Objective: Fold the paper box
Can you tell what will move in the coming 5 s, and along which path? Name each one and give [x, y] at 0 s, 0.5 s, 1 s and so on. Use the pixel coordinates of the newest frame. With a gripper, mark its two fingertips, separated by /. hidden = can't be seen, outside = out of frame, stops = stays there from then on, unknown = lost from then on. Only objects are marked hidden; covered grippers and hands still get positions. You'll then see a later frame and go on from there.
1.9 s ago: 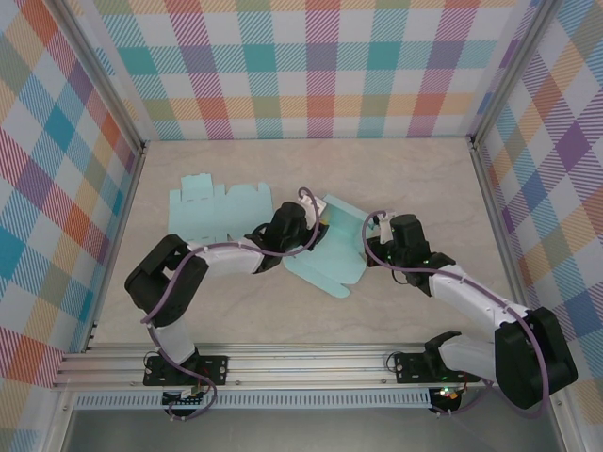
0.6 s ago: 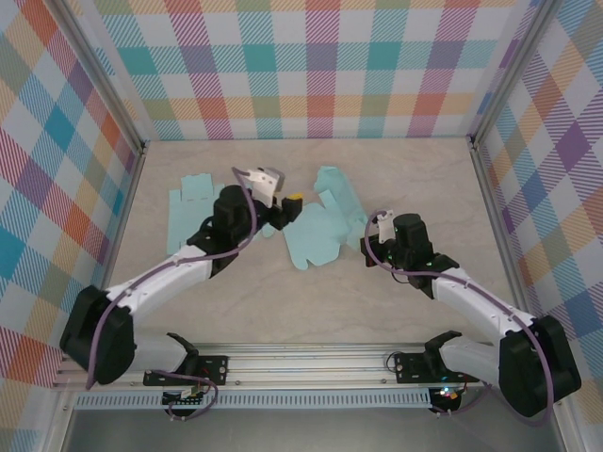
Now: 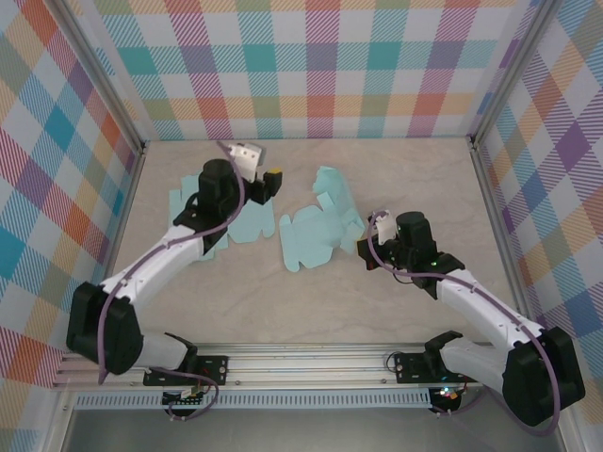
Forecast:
partly folded teal paper box: [322, 221] [316, 223] [314, 220] [314, 220] [314, 225] [313, 225] [311, 220] [310, 218] [307, 221] [304, 220] [311, 227]
robot's left gripper: [258, 162]/[278, 170] [283, 158]/[297, 170] [298, 173]/[308, 185] [307, 175]/[313, 183] [315, 180]/[315, 180] [298, 189]/[299, 189] [295, 182]/[295, 182] [293, 180]/[293, 181] [291, 185]/[291, 185] [286, 185]/[286, 185] [290, 189]/[291, 189]
robot's right gripper: [356, 243]/[357, 243] [352, 242]/[352, 242] [349, 237]/[350, 237] [348, 238]/[349, 238] [351, 236]/[351, 235] [362, 232]/[371, 230] [355, 204]/[376, 201] [342, 196]/[349, 195] [331, 208]/[335, 207] [335, 200]/[345, 198] [357, 198]/[374, 201]

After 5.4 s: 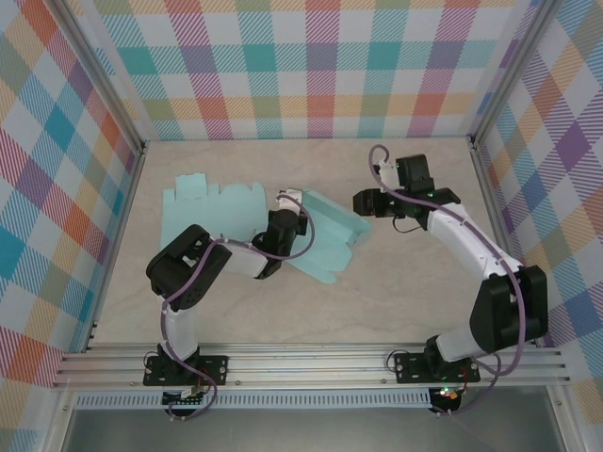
partly folded teal paper box: [319, 234] [321, 241] [319, 241] [311, 239] [305, 237] [303, 237] [304, 238] [308, 246] [314, 250] [321, 255] [337, 242]
robot's left gripper: [294, 201]/[295, 201] [293, 208]/[294, 208] [294, 208]/[295, 208] [274, 187]/[293, 195] [292, 172]/[303, 192] [303, 181]/[309, 199] [305, 188]/[306, 194] [308, 196]/[308, 200] [310, 198]/[311, 203] [309, 207]/[309, 207] [318, 204]/[318, 204]
robot's right gripper: [354, 204]/[368, 203] [343, 220]/[358, 211] [345, 215]/[351, 210] [343, 216]/[344, 215] [336, 208]/[336, 207] [332, 210]/[332, 209] [334, 212]/[335, 211] [337, 216]/[338, 215] [339, 219]/[340, 218] [338, 222]/[341, 218] [359, 201]/[376, 193]

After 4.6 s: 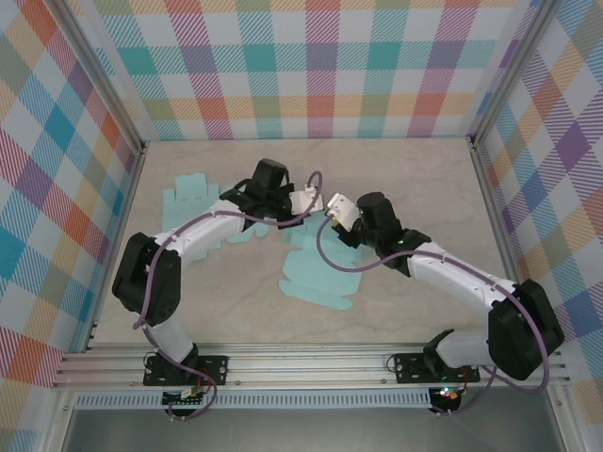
partly folded teal paper box: [322, 257] [341, 238] [352, 227] stops
robot's left gripper: [311, 209]/[311, 209] [322, 200]/[323, 200] [328, 196]/[328, 197] stops
robot's right gripper: [335, 221]/[342, 213] [372, 191]/[389, 186] [376, 192]/[395, 196] [364, 184]/[385, 190] [356, 191]/[374, 199] [355, 195]/[370, 203] [388, 189]/[402, 197] [398, 205]/[407, 211] [402, 188]/[409, 194] [389, 190]/[394, 197] [385, 199]/[390, 205]

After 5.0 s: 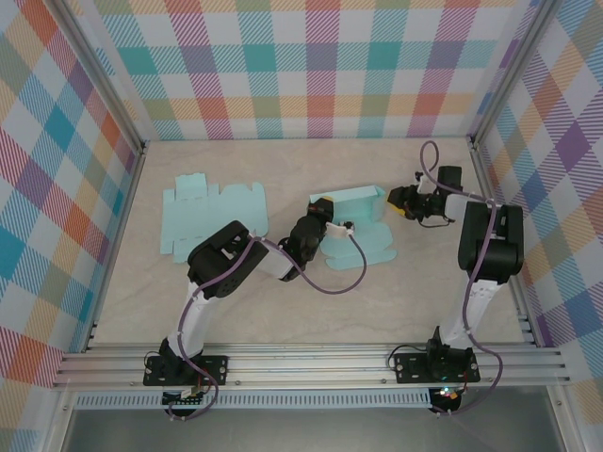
partly folded teal paper box: [353, 225] [353, 225] [352, 224] [351, 222] [351, 219] [352, 216] [355, 214] [359, 214] [358, 215] [357, 216] [360, 224]
robot's left gripper: [328, 198]/[328, 198] [328, 198]/[328, 198] [327, 197]/[327, 197] [327, 197]/[327, 197] [326, 196]/[326, 196] [323, 193]/[323, 193] [326, 190]/[326, 190] [328, 188]/[328, 189] [328, 180]/[331, 187] [286, 154]/[314, 167] [266, 186]/[298, 180]
robot's right gripper: [385, 200]/[390, 205] [380, 203]/[387, 208] [375, 208]/[383, 212] [374, 200]/[384, 204] [371, 197]/[382, 200] [368, 192]/[379, 193] [364, 187]/[374, 188] [365, 188]/[374, 189] [373, 190]/[375, 190] [380, 195]/[382, 195] [386, 201]/[388, 201]

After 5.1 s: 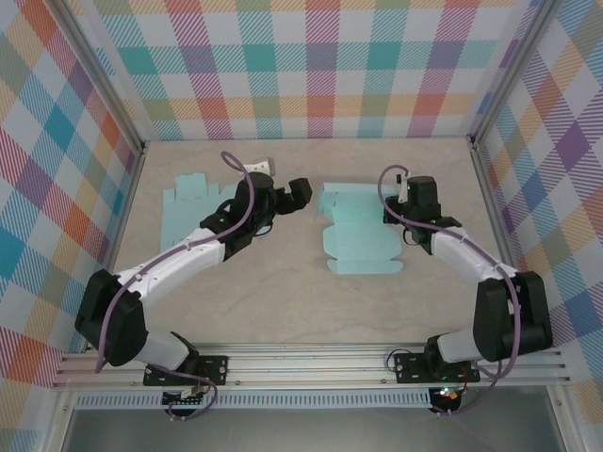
robot's left gripper: [273, 192]/[304, 184] [306, 199]/[336, 195] [302, 200]/[331, 196] [311, 203]/[326, 201] [294, 212]/[304, 211] [295, 201]/[316, 197] [301, 201]/[323, 199] [311, 204]/[334, 204] [314, 205]/[337, 205] [285, 218]/[300, 217] [284, 210]/[293, 210]

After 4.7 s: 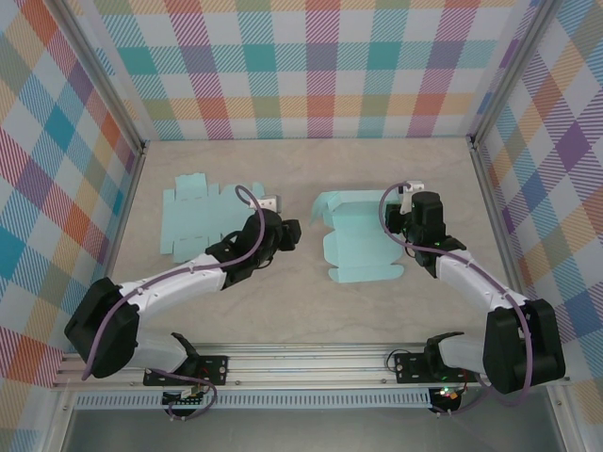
partly folded teal paper box: [362, 234] [363, 235] [364, 236] [364, 236] [363, 236] [362, 236] [360, 233] [354, 228] [340, 224] [324, 223] [318, 229]
robot's left gripper: [283, 225]/[295, 224] [293, 209]/[300, 210] [316, 220]/[320, 221] [325, 223]/[333, 228] [329, 222]/[337, 228] [329, 219]/[336, 227] [330, 208]/[338, 216] [330, 200]/[332, 201] [321, 192]/[322, 192] [299, 181]/[300, 181] [294, 195]/[298, 196]
robot's right gripper: [390, 206]/[391, 206] [388, 207]/[391, 206] [389, 207]/[391, 207] [389, 208]/[391, 208] [389, 208]/[391, 208] [389, 208]/[391, 208] [389, 208]/[391, 208] [387, 207]/[389, 207] [375, 212]/[377, 212] [354, 211]/[357, 212] [352, 214]/[354, 214]

